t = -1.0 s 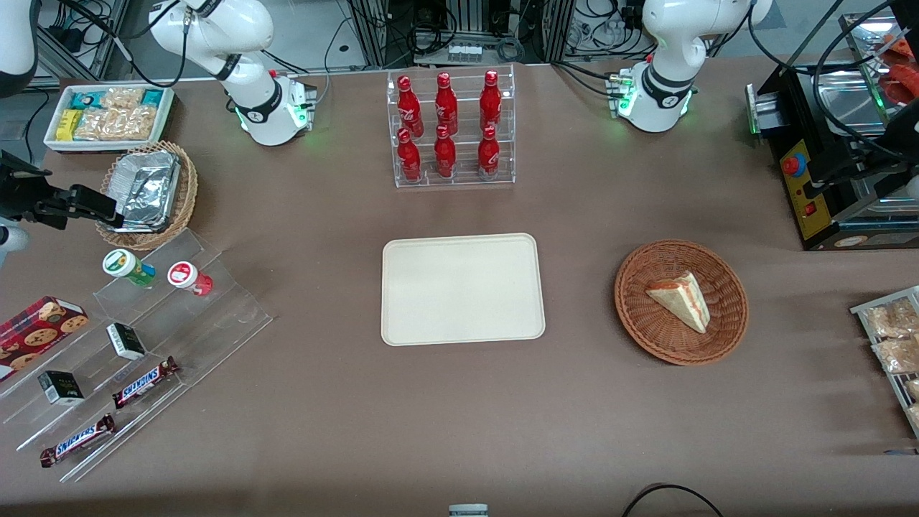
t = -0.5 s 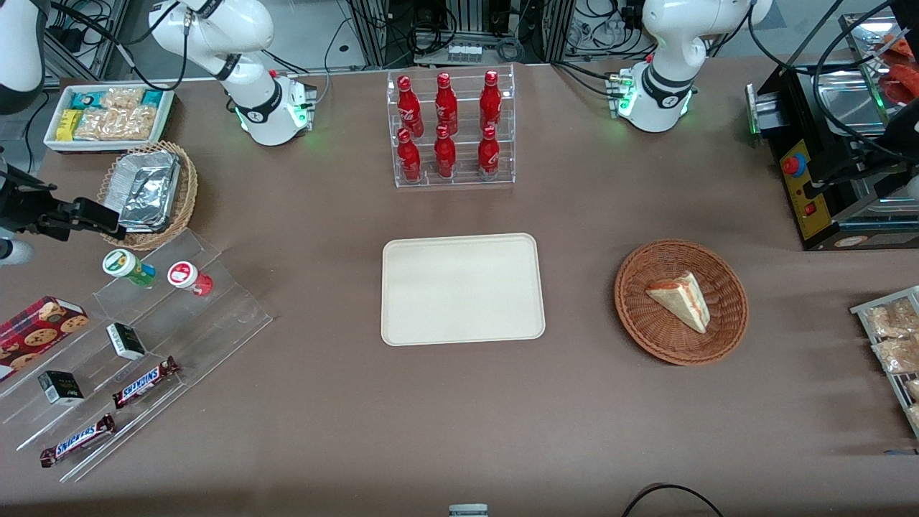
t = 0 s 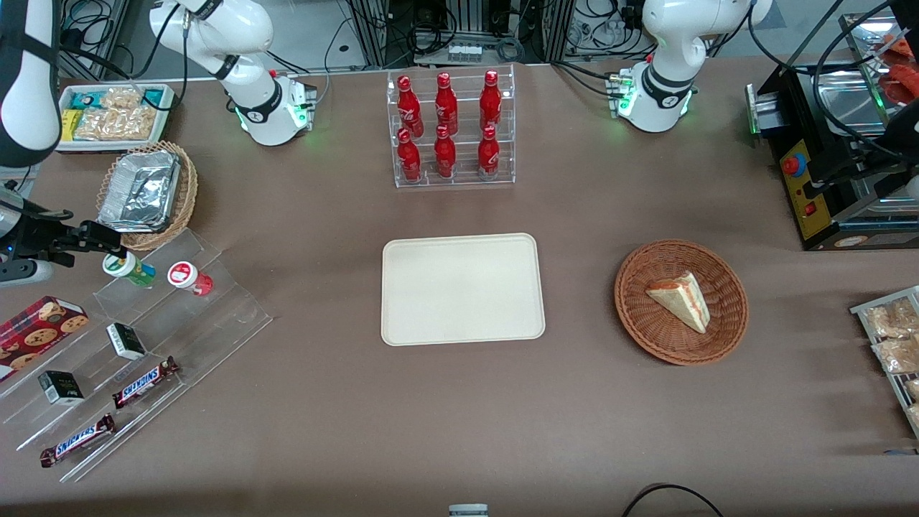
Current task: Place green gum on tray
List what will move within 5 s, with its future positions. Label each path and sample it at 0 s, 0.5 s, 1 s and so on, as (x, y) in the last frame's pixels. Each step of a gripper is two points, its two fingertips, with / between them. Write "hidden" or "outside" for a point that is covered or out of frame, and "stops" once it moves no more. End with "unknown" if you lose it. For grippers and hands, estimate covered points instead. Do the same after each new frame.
green gum bottle with white lid: (128, 267) (128, 267) (128, 267) (128, 267) (128, 267) (128, 267) (128, 268) (137, 270) (157, 270) (216, 269) (327, 264)
gripper: (76, 262)/(124, 254) (79, 275)/(125, 257) (82, 274)/(126, 255) (93, 274)/(136, 256) (94, 272)/(137, 254) (98, 272)/(141, 254) (112, 272)/(138, 260) (99, 274)/(127, 262) (95, 276)/(125, 259) (196, 272)/(225, 258) (319, 264)/(348, 255)

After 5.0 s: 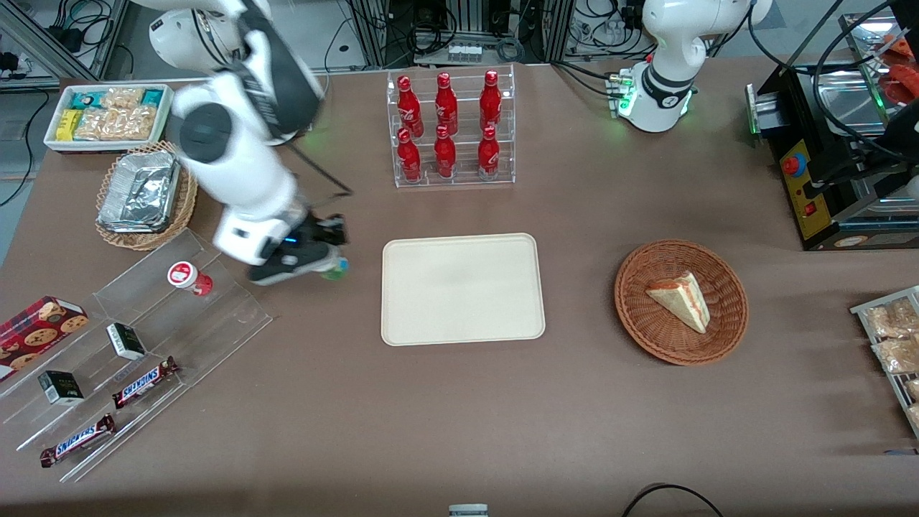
green gum bottle with white lid: (327, 264) hidden hidden (459, 276) stops
gripper: (310, 263)/(339, 254) (391, 276)/(418, 273) (428, 279)/(452, 277) (445, 274)/(469, 272) (447, 275)/(476, 273) (433, 283)/(473, 282) (333, 254)/(382, 259) (218, 232)/(271, 234) (113, 236)/(166, 237) (65, 233)/(118, 235) unknown

